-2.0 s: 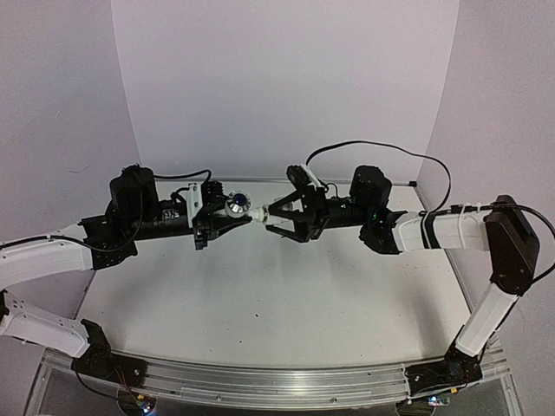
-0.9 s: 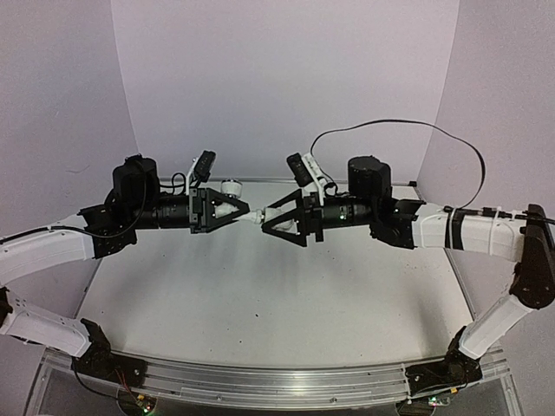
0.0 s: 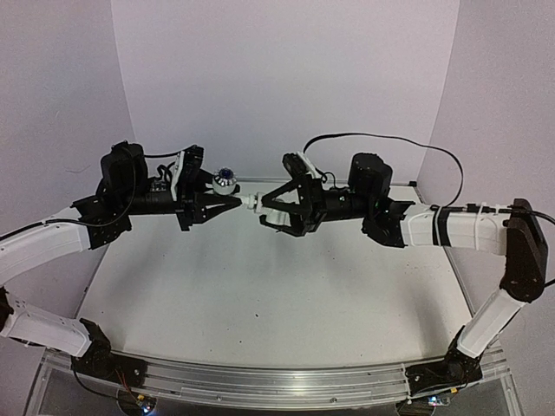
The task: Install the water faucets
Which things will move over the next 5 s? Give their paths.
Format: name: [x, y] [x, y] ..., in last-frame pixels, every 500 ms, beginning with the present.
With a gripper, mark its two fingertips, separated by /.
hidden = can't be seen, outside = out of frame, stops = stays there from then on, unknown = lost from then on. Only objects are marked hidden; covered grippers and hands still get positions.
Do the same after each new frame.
white faucet with chrome knob: [225, 191] [221, 192] [228, 200] [226, 199] [218, 203] [204, 218] [206, 221] [216, 190] [228, 196] [237, 200] [224, 190]
white plastic elbow fitting: [273, 209] [268, 208] [273, 219] [269, 216] [261, 218] [248, 230] [251, 235] [266, 199] [273, 207] [277, 214] [266, 206]
robot's left gripper: [239, 188]/[239, 200] [233, 198]/[235, 196] [240, 210]/[242, 206] [240, 209]/[241, 208] [237, 189]/[237, 202] [216, 221]/[218, 223] [218, 226]/[220, 228] [231, 182]/[232, 189] [243, 194]/[245, 189] [248, 209]/[249, 201] [240, 201]/[240, 206]
robot's right gripper: [263, 201]/[261, 220] [275, 227]/[288, 201] [268, 237]/[281, 207] [268, 229]/[272, 217] [263, 205]/[264, 211] [260, 228]/[269, 218] [245, 216]/[246, 217] [266, 217]/[278, 226] [287, 232]/[301, 199] [273, 234]/[281, 205] [263, 231]/[267, 224]

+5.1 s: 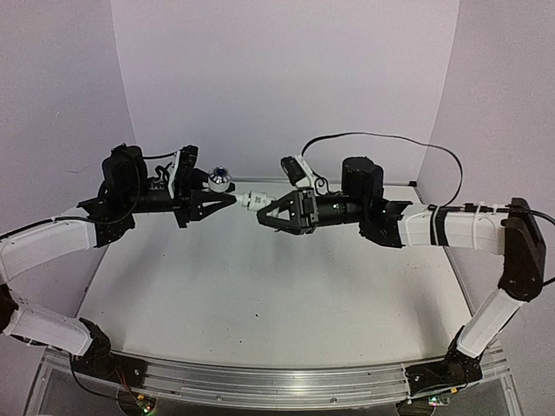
white faucet with chrome knob: [221, 188] [210, 187] [216, 205] [220, 212] [217, 224] [218, 213] [242, 213] [244, 214] [246, 207] [244, 207] [236, 213]
white plastic elbow fitting: [264, 204] [250, 196] [257, 218] [262, 228] [259, 236] [263, 224] [280, 229] [281, 231] [278, 231] [276, 232] [270, 236]
robot's left gripper: [234, 189]/[235, 200] [219, 191]/[223, 192] [226, 214]/[228, 209] [231, 220]/[233, 216] [228, 230]/[226, 240] [231, 218]/[230, 221] [253, 222]/[254, 216] [252, 224]/[254, 217] [255, 215]/[256, 208] [247, 220]/[247, 217] [245, 209]/[249, 206]
robot's right gripper: [259, 214]/[261, 218] [270, 207]/[277, 211] [255, 232]/[270, 203] [254, 226]/[258, 216] [257, 223]/[257, 229] [289, 212]/[304, 206] [275, 234]/[288, 204] [269, 238]/[274, 223] [266, 242]/[270, 230] [260, 247]/[261, 238] [279, 231]/[294, 229]

